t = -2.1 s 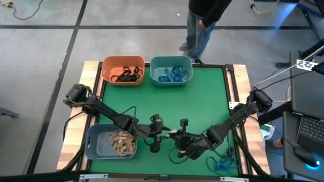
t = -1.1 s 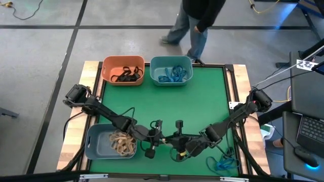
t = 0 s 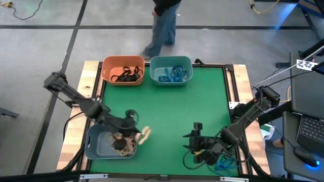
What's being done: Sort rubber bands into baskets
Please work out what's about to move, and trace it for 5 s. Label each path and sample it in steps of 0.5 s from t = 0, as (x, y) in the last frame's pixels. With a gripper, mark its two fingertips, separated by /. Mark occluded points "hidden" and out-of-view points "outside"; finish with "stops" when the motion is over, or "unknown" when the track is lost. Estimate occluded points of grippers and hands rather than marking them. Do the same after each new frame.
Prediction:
tan rubber band: (144, 135) (128, 133) (126, 133) (126, 133) (126, 133) (126, 133) (126, 133) (126, 133) (126, 133) (126, 133) hidden
blue rubber band: (224, 163) (224, 163) (224, 163) hidden hidden hidden hidden hidden (168, 105) (167, 73) (170, 69)
robot's left gripper: (142, 135)/(142, 135) (121, 132)/(121, 132) (118, 132)/(119, 135) (119, 130)/(120, 135) (123, 129)/(123, 134) (123, 129)/(123, 134) (127, 122)/(127, 128) (128, 120)/(128, 126) (132, 125)/(132, 131) (136, 125)/(137, 132) (143, 131)/(143, 137)
robot's right gripper: (183, 146)/(184, 137) (183, 145)/(184, 137) (192, 147)/(193, 140) (207, 156)/(209, 150) (212, 159)/(213, 153) (211, 156)/(211, 155) (199, 154)/(199, 154) (182, 138)/(182, 137) (170, 100)/(171, 100) (172, 66)/(172, 66) (176, 61)/(178, 59)

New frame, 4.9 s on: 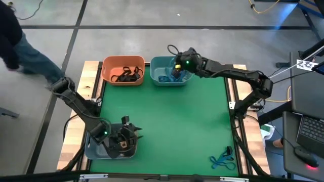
blue rubber band: (173, 68) (161, 74) stops
robot's right gripper: (175, 60)/(175, 59) (182, 81)/(185, 75) (196, 122)/(196, 116) (207, 148)/(208, 142) (213, 160)/(215, 154) (213, 156)/(214, 154) (199, 150)/(199, 150) (183, 143)/(183, 143) (202, 150)/(203, 145) (216, 160)/(219, 153) (217, 158)/(219, 153)

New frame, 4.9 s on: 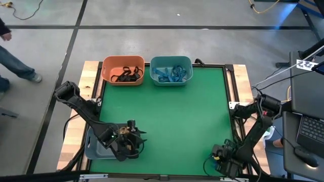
blue rubber band: (220, 163) (220, 163) hidden (185, 155) (173, 151) (166, 147) (165, 144) (163, 142) (160, 143) (157, 142) (148, 136)
robot's left gripper: (146, 133)/(147, 140) (146, 133)/(147, 139) (146, 133)/(147, 139) (149, 140)/(149, 146) (155, 137)/(155, 144) (161, 140)/(160, 146) (162, 139)/(161, 145) (164, 138)/(164, 144) (165, 139)/(164, 144) (164, 142)/(164, 143) (155, 141)/(155, 142)
robot's right gripper: (218, 159)/(220, 154) (216, 155)/(216, 154) (207, 155)/(208, 155) (188, 152)/(188, 152) (173, 146)/(173, 146) (167, 141)/(167, 141) (165, 139)/(165, 139) (162, 139)/(162, 139) (159, 140)/(159, 140) (158, 140)/(158, 139) (170, 145)/(169, 138)

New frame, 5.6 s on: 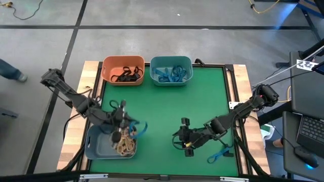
blue rubber band: (138, 129) (148, 96) (163, 75) (164, 73) (163, 75) stops
blue rubber band: (218, 155) (218, 155) (218, 155) (218, 155) (218, 155) hidden (218, 155) (216, 155) (214, 154) (208, 148) (198, 135)
robot's left gripper: (139, 124)/(139, 124) (149, 90)/(149, 90) (164, 70)/(164, 70) (160, 68)/(162, 71) (157, 76)/(159, 79) (163, 100)/(164, 105) (164, 107)/(164, 112) (165, 108)/(165, 113) (165, 109)/(166, 113) (164, 114)/(163, 119) (159, 120)/(159, 125)
robot's right gripper: (174, 143)/(173, 136) (176, 137)/(176, 131) (181, 133)/(182, 127) (186, 134)/(187, 129) (190, 144)/(191, 139) (207, 163)/(208, 158) (219, 168)/(219, 161) (218, 161)/(218, 155) (216, 155)/(216, 150) (209, 149)/(209, 149) (200, 136)/(200, 136)

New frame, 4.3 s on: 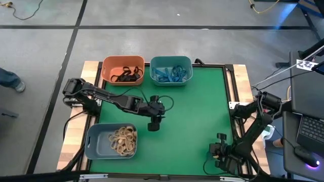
blue rubber band: (212, 154) (202, 140) (192, 124) (184, 100) (178, 83) (177, 71) (179, 67) (179, 67) (176, 73) stops
robot's left gripper: (165, 112)/(165, 117) (162, 118)/(161, 124) (160, 122)/(160, 127) stops
robot's right gripper: (213, 150)/(213, 149) (202, 142)/(202, 142) (196, 119)/(196, 119) (189, 97)/(189, 96) (181, 78)/(181, 78) (183, 63)/(183, 63) (185, 60)/(185, 60) (186, 59)/(187, 59) (186, 68)/(191, 63) (196, 101)/(198, 96) (207, 129)/(208, 123)

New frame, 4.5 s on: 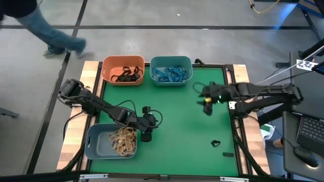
black rubber band: (216, 144) hidden hidden hidden (194, 130) (185, 127) (180, 126) (178, 125) (173, 118) (166, 109) (152, 93)
robot's left gripper: (158, 122)/(158, 127) (158, 122)/(158, 127) (158, 122)/(158, 127) (159, 122)/(159, 127) (166, 123)/(166, 128) (174, 126)/(173, 132) (176, 122)/(175, 130) (178, 122)/(177, 129) (178, 125)/(178, 125) (166, 111)/(166, 112) (140, 77)/(140, 77)
robot's right gripper: (196, 101)/(198, 96) (207, 129)/(208, 123) (218, 143)/(218, 138) (217, 143)/(217, 141) (199, 132)/(199, 132) (186, 125)/(186, 125) (181, 124)/(181, 124) (179, 124)/(179, 124) (178, 125)/(178, 124) (185, 136)/(184, 130) (184, 132)/(184, 126)

